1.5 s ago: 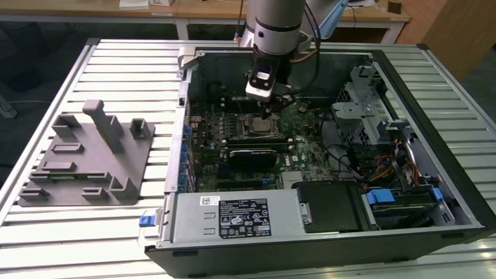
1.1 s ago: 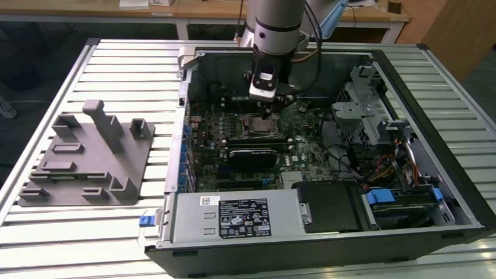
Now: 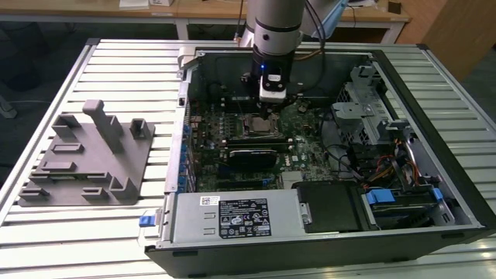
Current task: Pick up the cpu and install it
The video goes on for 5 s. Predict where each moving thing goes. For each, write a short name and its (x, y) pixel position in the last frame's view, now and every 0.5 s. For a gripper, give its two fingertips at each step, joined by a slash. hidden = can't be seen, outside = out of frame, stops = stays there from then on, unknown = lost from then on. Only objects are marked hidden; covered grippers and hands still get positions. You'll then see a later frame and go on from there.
gripper: (264, 117)/(264, 116) (264, 117)/(264, 116) (264, 117)/(264, 117) (264, 117)/(264, 117) (264, 117)/(264, 117) (264, 117)/(264, 117) (263, 118)/(263, 118) (260, 118)/(260, 118) (259, 119)/(259, 119) (256, 121)/(256, 121) (254, 122)/(254, 122)

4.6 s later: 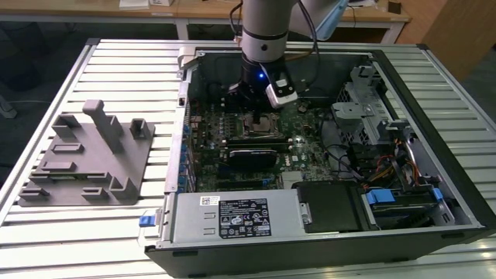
gripper: (256, 121)/(256, 121) (254, 122)/(254, 122) (254, 122)/(254, 122) (252, 123)/(252, 123) (250, 124)/(250, 124) stops

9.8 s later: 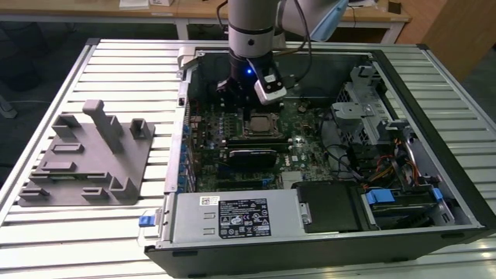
gripper: (246, 118)/(246, 118) (246, 116)/(246, 116) (246, 116)/(246, 116) (251, 116)/(251, 116) (258, 116)/(258, 116) (263, 116)/(263, 116) (263, 116)/(263, 116) (263, 116)/(263, 116) (263, 116)/(263, 116) (261, 116)/(260, 116) (257, 116)/(256, 116)

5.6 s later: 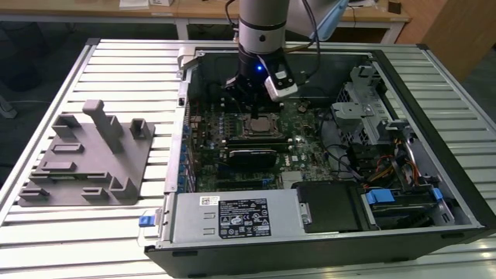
gripper: (254, 116)/(253, 116) (250, 116)/(250, 116) (247, 116)/(247, 116) (244, 116)/(244, 116) (244, 116)/(243, 116) (242, 116)/(242, 116) (239, 116)/(238, 116) (236, 116)/(236, 116) (232, 116)/(232, 116) (232, 114)/(232, 114) (232, 111)/(232, 111)

